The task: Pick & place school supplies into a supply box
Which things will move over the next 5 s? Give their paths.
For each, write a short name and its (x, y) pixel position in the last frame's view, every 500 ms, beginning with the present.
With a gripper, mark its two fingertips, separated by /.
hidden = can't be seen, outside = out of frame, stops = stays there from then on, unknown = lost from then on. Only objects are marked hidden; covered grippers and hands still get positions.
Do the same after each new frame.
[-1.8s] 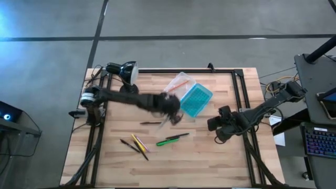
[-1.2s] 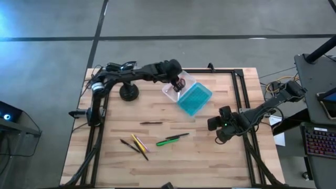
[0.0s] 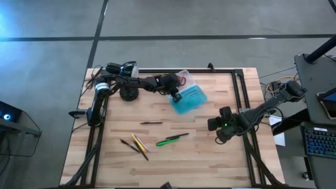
clear box with teal lid: (184, 92) (178, 92) (179, 96) (179, 100) (180, 103) (180, 104) stops
red and black scissors: (176, 85) (174, 84) hidden hidden hidden hidden (180, 100) stops
orange pencil: hidden (174, 79) hidden hidden hidden hidden (171, 94) stops
black pen: (151, 123) (151, 123) (151, 123) (151, 123) (151, 123) (151, 123) (151, 123) (151, 123) (151, 123) (152, 122) (156, 118)
robot's left gripper: (178, 90)/(178, 90) (176, 89)/(176, 89) (183, 101)/(183, 101) (173, 99)/(174, 100) (180, 101)/(180, 101) (186, 96)/(186, 97) (166, 111)/(166, 111) (156, 120)/(157, 124) (155, 118)/(156, 122) (154, 125)/(154, 127) (165, 109)/(166, 109)
robot's right gripper: (214, 119)/(214, 119) (215, 119)/(215, 119) (215, 119)/(215, 119) (215, 119)/(216, 119) (215, 120)/(216, 119) (215, 119)/(216, 119) (217, 123)/(217, 123) (214, 125)/(214, 125) (212, 126)/(214, 125) (212, 127)/(216, 125) (211, 121)/(214, 120)

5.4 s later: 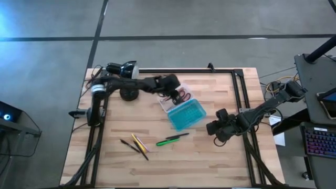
black pen: (177, 136) (177, 136) (177, 136) (177, 136) (177, 136) hidden (176, 97) stops
black pen: (168, 140) (168, 140) (168, 140) (168, 140) (168, 140) (168, 140) (168, 140) (168, 140) (168, 140) (168, 140) (165, 134)
robot's left gripper: (177, 92)/(178, 93) (173, 102)/(174, 105) (151, 122)/(153, 125) (148, 124)/(150, 127) (147, 124)/(149, 127) (148, 123)/(150, 126) (149, 121)/(152, 123) (150, 124)/(152, 127) (158, 136)/(159, 140) (161, 140)/(162, 144) (165, 133)/(165, 133)
robot's right gripper: (211, 123)/(214, 122) (203, 136)/(204, 132) (192, 140)/(193, 136) (186, 137)/(185, 132) (185, 137)/(185, 136) (185, 110)/(185, 110) (183, 94)/(183, 93) (186, 100)/(186, 94) (197, 122)/(197, 116) (201, 127)/(202, 121) (203, 126)/(204, 122)

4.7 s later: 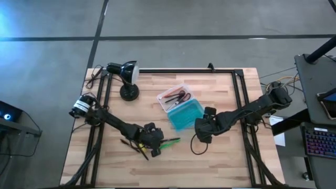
black pen: (169, 140) (165, 133) (173, 134) (173, 134) (172, 133) hidden hidden (170, 94) stops
green pen: (169, 144) (169, 144) (169, 144) (169, 144) (169, 144) (169, 144) (169, 144) (169, 144) (169, 144) (169, 144) (170, 138)
robot's left gripper: (161, 139)/(162, 142) (167, 132)/(167, 132) (167, 130)/(167, 130) (172, 133)/(172, 137) (168, 135)/(168, 135) (167, 136)/(167, 136) (175, 96)/(175, 96) (173, 99)/(175, 102) (155, 129)/(157, 133) (146, 133)/(148, 137) (144, 133)/(145, 137)
robot's right gripper: (201, 127)/(202, 121) (205, 121)/(207, 117) (208, 117)/(210, 113) (211, 120)/(213, 117) (212, 120)/(213, 117) (211, 119)/(213, 116) (211, 118)/(213, 116) (211, 118)/(212, 116) (188, 141)/(188, 137) (173, 145)/(173, 139) (175, 141)/(175, 140)

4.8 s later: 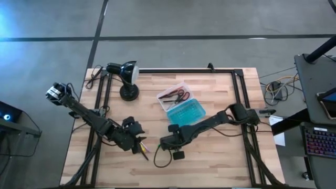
green pen: (169, 144) (171, 128) (172, 113) (174, 98) stops
pink pen: (142, 144) (142, 144) (142, 144) (142, 144) hidden hidden (146, 132) (145, 132) (144, 132) hidden (146, 129)
yellow pen: (139, 143) (139, 143) (139, 143) (139, 143) hidden hidden (132, 153) stops
black pen: (141, 150) (141, 150) (141, 150) (141, 150) (141, 150) (139, 153) (137, 156) stops
robot's left gripper: (145, 133)/(146, 137) (145, 130)/(146, 134) (147, 130)/(149, 134) (143, 137)/(143, 141) (150, 147)/(149, 152) (148, 147)/(147, 151) (153, 137)/(153, 137) (165, 112)/(165, 112) (150, 127)/(150, 131) (145, 129)/(146, 133) (144, 129)/(144, 129)
robot's right gripper: (174, 143)/(174, 143) (174, 118)/(174, 118) (177, 95)/(177, 94) (179, 96)/(178, 90) (188, 108)/(188, 100) (194, 120)/(195, 112) (192, 113)/(195, 106) (204, 106)/(208, 99) (205, 114)/(209, 108) (201, 116)/(204, 109) (201, 115)/(204, 109)

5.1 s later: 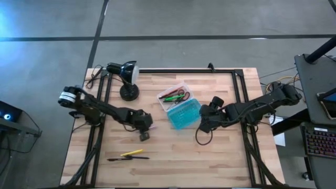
pink pen: (146, 129) hidden (172, 94) (172, 97) stops
yellow pen: (132, 153) (132, 153) (132, 153) (132, 153) (132, 153) (133, 150) (145, 138) (174, 124) (191, 115) stops
robot's left gripper: (148, 128)/(148, 129) (172, 109)/(172, 110) (172, 94)/(173, 96) (156, 119)/(157, 123) (137, 149)/(137, 153) (136, 147)/(137, 151) (144, 139)/(145, 140) (168, 103)/(168, 103) (177, 90)/(177, 90) (164, 111)/(164, 111) (143, 154)/(142, 158)
robot's right gripper: (201, 115)/(204, 109) (200, 113)/(204, 107) (205, 112)/(209, 106) (206, 115)/(209, 108) (192, 122)/(195, 115) (185, 126)/(187, 119) (190, 123)/(193, 116) (201, 116)/(205, 110) (205, 117)/(209, 111) stops

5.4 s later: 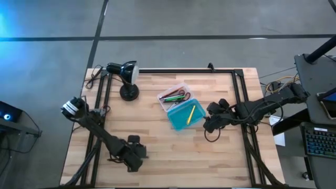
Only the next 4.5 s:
black pen: (136, 157) (137, 155) hidden (175, 93) (174, 95) stops
robot's left gripper: (141, 153)/(141, 159) (141, 152)/(141, 153) (155, 129)/(155, 129) (173, 91)/(173, 91) (173, 93)/(175, 96) (152, 129)/(152, 132) (126, 151)/(126, 155) (121, 158)/(121, 163) (123, 155)/(123, 159) (135, 145)/(135, 146)

